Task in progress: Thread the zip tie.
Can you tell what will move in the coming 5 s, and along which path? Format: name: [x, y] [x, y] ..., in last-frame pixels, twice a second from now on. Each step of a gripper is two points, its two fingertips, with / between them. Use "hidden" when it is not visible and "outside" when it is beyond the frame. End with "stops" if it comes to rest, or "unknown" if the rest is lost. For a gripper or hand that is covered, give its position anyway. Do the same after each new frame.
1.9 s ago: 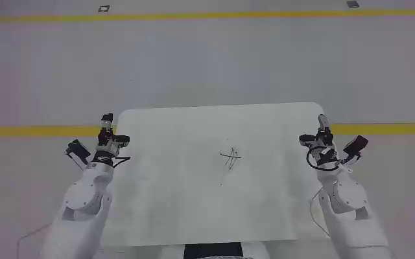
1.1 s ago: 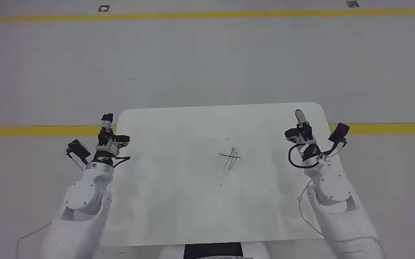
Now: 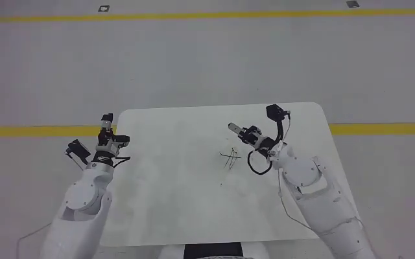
robot's right gripper: [229, 125]/[249, 132] [213, 142]/[240, 145] [209, 144]/[238, 145] [210, 147]/[239, 145] [207, 154]/[238, 149] [209, 161]/[236, 145] [208, 166]/[233, 147] [212, 165]/[235, 145] [220, 159]/[231, 147] [225, 157]/[230, 153] [225, 158]/[227, 156]

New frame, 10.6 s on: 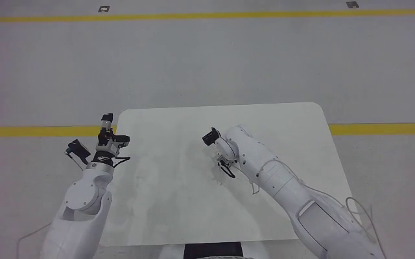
black zip tie: hidden hidden hidden [223, 158] [222, 158] [221, 157] [220, 157] [219, 158] [219, 159] [220, 157] [218, 150]
robot's right gripper: [225, 164]/[233, 159] [228, 161]/[228, 161] [228, 158]/[228, 158] [227, 160]/[227, 159] [226, 160]/[226, 160] [225, 158]/[226, 157] [224, 157]/[225, 157] [222, 159]/[222, 159] [219, 160]/[223, 157] [223, 156]/[223, 156] [219, 148]/[220, 148]

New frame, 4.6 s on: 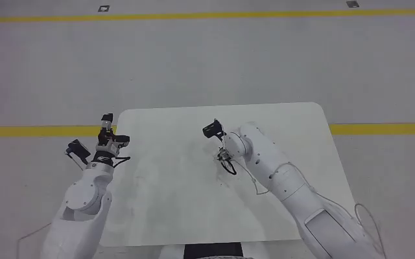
black zip tie: [220, 157] [218, 149] [215, 145] [207, 132] [202, 121] [196, 114] [193, 116] [191, 118] [189, 119] [187, 122] [186, 123]
robot's left gripper: [124, 138]/[109, 115] [124, 138]/[109, 115] [124, 138]/[108, 115] [127, 125]/[142, 121] [144, 123]/[167, 128] [155, 122]/[183, 134] [159, 123]/[186, 136] [164, 121]/[192, 135] [168, 121]/[190, 131] [179, 123]/[190, 129] [183, 126]/[187, 128]
robot's right gripper: [223, 156]/[223, 155] [217, 145]/[217, 144] [214, 144]/[214, 144] [203, 124]/[204, 124] [201, 116]/[201, 116] [198, 111]/[198, 111] [193, 113]/[194, 113] [189, 116]/[189, 116] [190, 116]/[190, 116] [187, 119]/[187, 120] [188, 120]/[188, 121]

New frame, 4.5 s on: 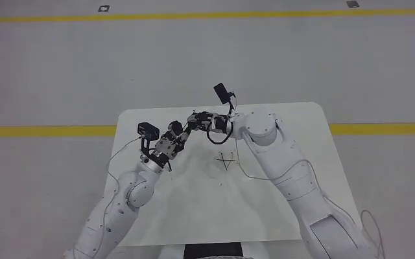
black zip tie: [187, 122] [186, 123] [186, 125] [185, 125] [184, 126] [181, 125] [181, 124] [179, 128] [177, 138] [177, 148] [176, 152]
robot's left gripper: [179, 123]/[190, 129] [183, 126]/[187, 128] [185, 128]/[186, 129] [184, 128]/[186, 129] [184, 128]/[184, 128] [182, 128]/[182, 128] [181, 127]/[181, 127] [179, 131]/[179, 131] [180, 139]/[180, 139] [173, 151]/[173, 151] [171, 157]/[171, 157]
robot's right gripper: [187, 119]/[187, 120] [188, 120]/[188, 121] [188, 122]/[188, 123] [186, 123]/[186, 123] [186, 124]/[186, 124] [185, 112]/[201, 128] [192, 109]/[210, 127] [200, 113]/[205, 137] [200, 113]/[202, 138] [205, 115]/[202, 142] [203, 123]/[201, 148]

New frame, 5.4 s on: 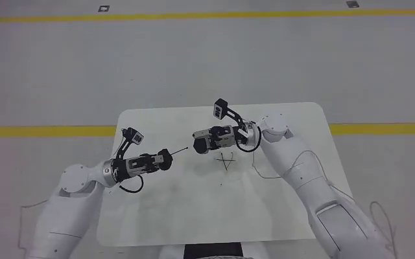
robot's left gripper: [172, 157]/[171, 157] [172, 157]/[171, 157] [172, 157]/[171, 157] [172, 157]/[171, 157] [172, 157]/[171, 157] [172, 157]/[171, 157] [174, 156]/[170, 152] [173, 156]/[161, 148] [175, 157]/[159, 147] [177, 156]/[160, 144] [178, 156]/[164, 146]
robot's right gripper: [194, 133]/[195, 147] [191, 141]/[192, 150] [188, 145]/[188, 150] [186, 145]/[187, 150] [185, 147]/[185, 150] [185, 148]/[185, 149] [185, 145]/[185, 145] [185, 144]/[185, 144] [185, 143]/[185, 144] [184, 145]/[184, 145] [181, 148]/[181, 149]

